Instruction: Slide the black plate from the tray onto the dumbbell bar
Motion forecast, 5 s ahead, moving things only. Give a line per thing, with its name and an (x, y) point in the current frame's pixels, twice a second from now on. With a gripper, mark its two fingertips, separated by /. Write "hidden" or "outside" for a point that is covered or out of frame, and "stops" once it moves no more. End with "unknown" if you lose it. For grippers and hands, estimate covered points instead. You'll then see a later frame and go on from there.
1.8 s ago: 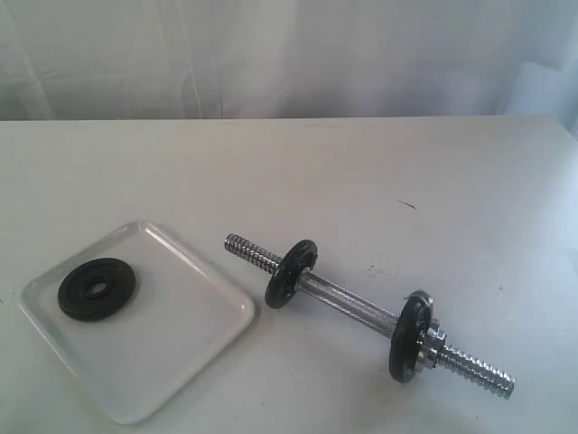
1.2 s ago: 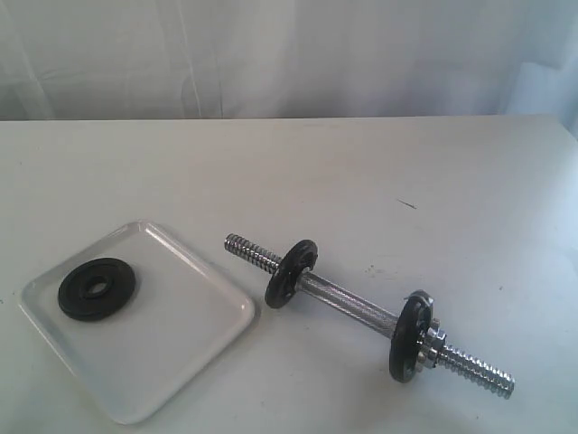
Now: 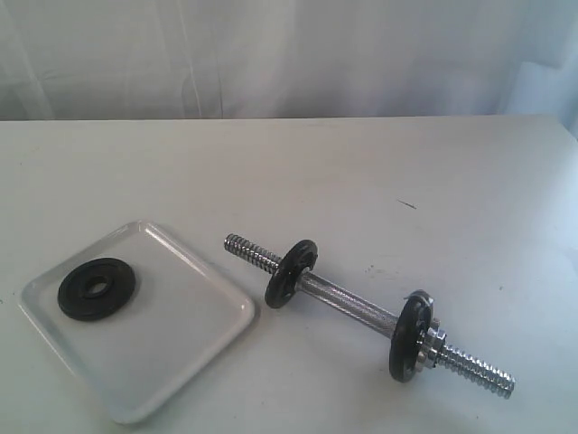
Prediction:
chrome dumbbell with black plates: (362, 311) (362, 311) (362, 311) (362, 311) (362, 311) (362, 311) (362, 311) (362, 311) (364, 307) (362, 297) (358, 287)
robot's left gripper: outside outside outside outside outside/(14, 233) stops
robot's right gripper: outside outside (453, 126)/(500, 115) (355, 184)/(390, 163) (308, 279)/(335, 250) (303, 308)/(328, 280) (299, 322)/(322, 292) (302, 332)/(324, 302) (306, 328)/(318, 310) (316, 330)/(325, 312) (311, 316)/(312, 296)

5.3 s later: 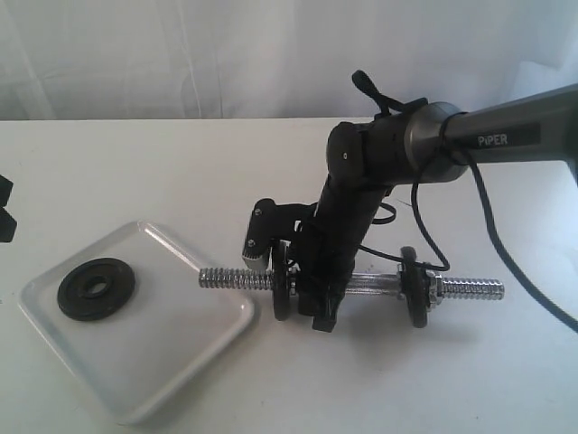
chrome dumbbell with black plates: (350, 284) (345, 283) (344, 269) (338, 262) stops
robot's left gripper: outside/(14, 233) outside/(14, 233) outside/(11, 234) outside/(30, 244) (7, 265)/(73, 250) (30, 285)/(107, 270) (59, 285)/(133, 281) (37, 281)/(115, 287) (38, 276)/(115, 289) (56, 285)/(132, 291) (64, 279)/(141, 281)
robot's right gripper: (302, 315)/(303, 295) (297, 310)/(298, 290) (292, 290)/(295, 271) (290, 281)/(292, 262) stops

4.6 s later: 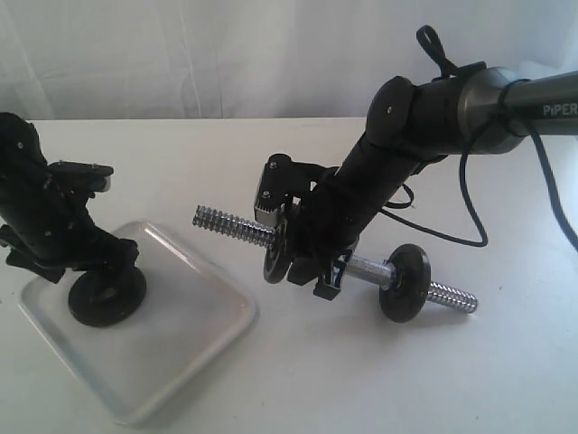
black weight plate: (107, 294) (107, 294) (107, 294) (107, 292) (108, 291) (101, 291) (104, 291) (106, 286) (120, 257) (145, 220) (154, 204)
robot's left gripper: (58, 282)/(135, 287) (63, 284)/(140, 286) (65, 287)/(141, 288) (74, 291)/(148, 296) (75, 295)/(148, 303) (62, 298)/(140, 305) (65, 296)/(141, 304) (78, 292)/(152, 301) (85, 278)/(157, 267) (125, 232)/(167, 192) (154, 234)/(179, 187)

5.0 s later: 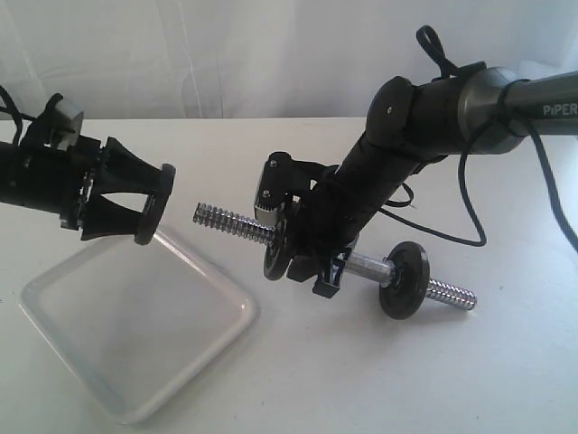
black weight plate: (154, 204) (173, 205) (191, 205) (198, 208) (201, 201) (200, 192) (199, 186) (200, 186) (204, 191) (211, 197) (217, 197)
chrome dumbbell with black plates: (338, 259) (339, 258) (339, 258) (340, 257) (339, 252) (337, 247) (334, 244) (332, 243) stops
robot's left gripper: (154, 234)/(179, 187) (176, 229)/(188, 177) (196, 233)/(208, 183) (207, 240)/(222, 191) (209, 231)/(222, 183) (210, 219)/(222, 173) (208, 215)/(220, 169) (206, 210)/(217, 166) (210, 218)/(225, 185) (217, 221)/(235, 193) (220, 211)/(241, 188)
robot's right gripper: (290, 275)/(292, 256) (290, 275)/(292, 256) (290, 275)/(292, 255) (292, 276)/(294, 256) (291, 270)/(294, 251) (289, 262)/(292, 243) (288, 257)/(292, 238) (285, 250)/(291, 232) (283, 253)/(288, 235) (281, 254)/(287, 235) (275, 248)/(282, 230)

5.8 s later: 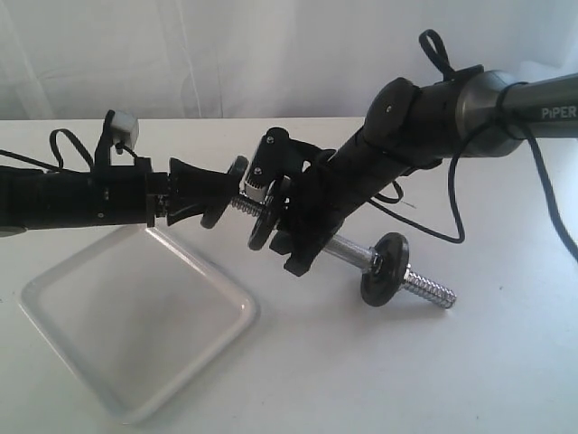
black weight plate: (225, 192) (225, 193) (226, 193) (226, 195) (230, 199) (254, 211) (259, 221) (259, 239) (258, 243) (256, 231) (259, 223)
chrome dumbbell with black plates: (325, 242) (325, 242) (324, 242) (325, 244) (326, 244) (327, 244) (330, 248) (336, 255) (337, 256) (338, 246) (340, 243)
robot's left gripper: (230, 212)/(246, 188) (231, 212)/(246, 188) (230, 214)/(246, 188) (229, 218)/(246, 186) (224, 226)/(241, 204) (217, 258)/(227, 253) (175, 240)/(187, 225) (163, 227)/(176, 212) (161, 228)/(176, 212) (141, 237)/(162, 222) (140, 241)/(161, 226)
robot's right gripper: (274, 244)/(281, 226) (273, 245)/(280, 227) (273, 244)/(280, 226) (273, 244)/(280, 226) (273, 246)/(280, 228) (275, 243)/(283, 227) (278, 250)/(285, 232) (283, 265)/(289, 248) (283, 271)/(289, 253) (273, 261)/(289, 218) (279, 275)/(295, 232)

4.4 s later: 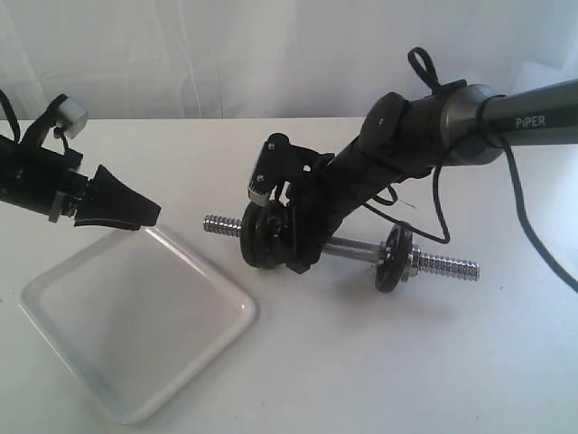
robot's left gripper: (144, 233)/(165, 218) (140, 241)/(161, 226) (140, 242)/(160, 227) (140, 242)/(160, 227) (113, 225)/(115, 224) outside outside outside outside stops
robot's right gripper: (273, 260)/(289, 218) (279, 275)/(295, 233) (286, 273)/(303, 231) (289, 255)/(308, 214) (309, 195)/(314, 190) (420, 213)/(420, 213) (518, 225)/(518, 225) (571, 184)/(571, 184) outside stops

